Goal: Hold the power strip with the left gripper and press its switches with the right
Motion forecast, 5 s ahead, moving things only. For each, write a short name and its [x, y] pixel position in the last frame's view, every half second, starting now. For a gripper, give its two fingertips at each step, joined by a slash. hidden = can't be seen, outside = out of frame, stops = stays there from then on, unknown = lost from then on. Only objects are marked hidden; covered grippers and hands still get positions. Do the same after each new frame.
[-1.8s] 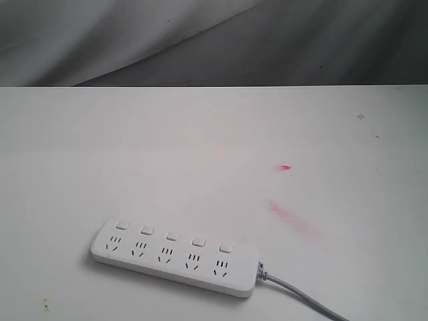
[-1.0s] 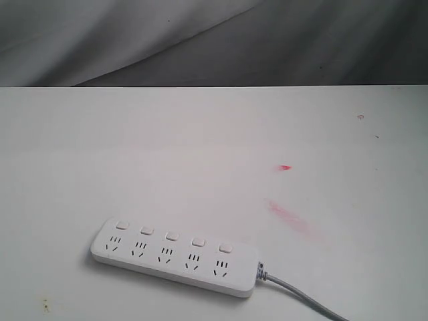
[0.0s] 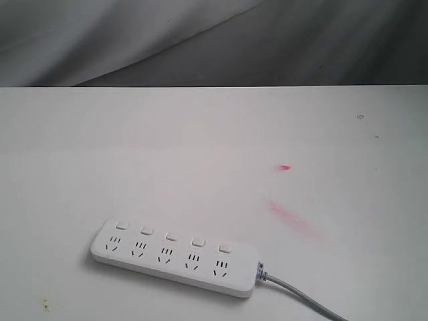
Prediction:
robot's left gripper: outside outside outside outside [45, 165]/[42, 176] [106, 190]/[78, 236] [106, 191]/[79, 237] [116, 208]/[92, 251] [119, 213]/[96, 256] [117, 218]/[98, 262] [116, 221]/[102, 255]

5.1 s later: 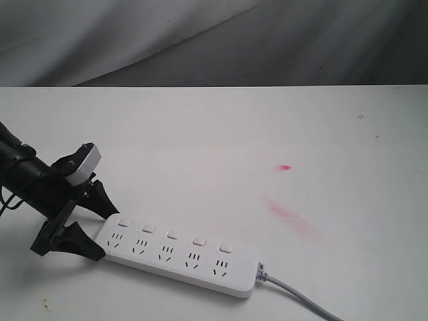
robot's right gripper: outside outside outside outside outside [303, 71]/[303, 70] [186, 161]/[207, 133] [137, 201]/[159, 173] [127, 213]/[149, 187] [118, 221]/[140, 194] [121, 217]/[143, 190]

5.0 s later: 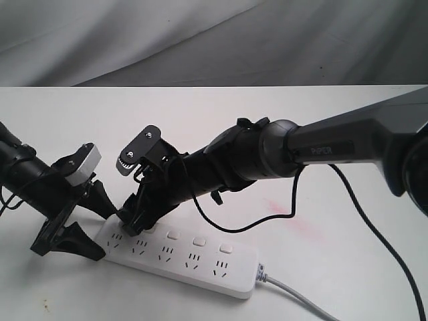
robot's right gripper: [121, 217]/[143, 190] [122, 221]/[143, 195] [126, 225]/[148, 198] [125, 204]/[145, 178] [127, 202]/[146, 173] [142, 226]/[160, 197] [146, 228]/[164, 199] [147, 228]/[165, 199] [149, 232]/[169, 206] [143, 206]/[164, 177] [162, 217]/[183, 189]

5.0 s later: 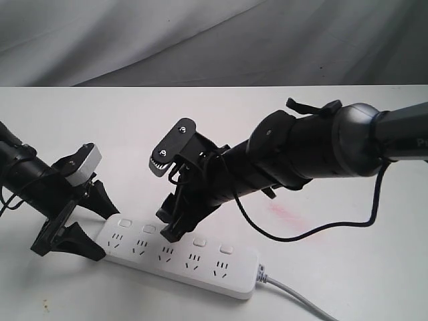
robot's right gripper: [162, 217]/[183, 189] [166, 229]/[185, 201] [169, 230]/[187, 201] [169, 227]/[187, 200] [169, 229]/[187, 201] [169, 234]/[188, 207] [172, 238]/[191, 212] [173, 240]/[192, 214] [174, 207]/[194, 180] [210, 222]/[229, 197] [203, 228]/[222, 204]

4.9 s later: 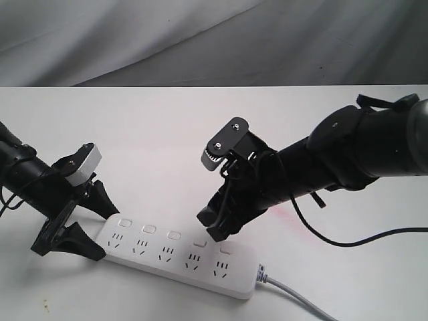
robot's right gripper: [202, 222]/[221, 198] [203, 235]/[221, 212] [199, 240]/[218, 217] [195, 243]/[213, 219] [197, 242]/[215, 218] [197, 235]/[216, 211] [197, 233]/[216, 209] [199, 237]/[218, 213] [204, 243]/[223, 219] [209, 206]/[229, 182] [224, 235]/[243, 209]

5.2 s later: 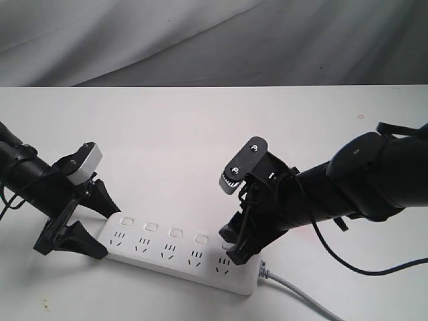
robot's right gripper: [224, 238]/[243, 213] [226, 242]/[245, 217] [226, 245]/[245, 221] [226, 230]/[247, 206] [236, 158]/[262, 134] [311, 22]/[328, 11] outside stops

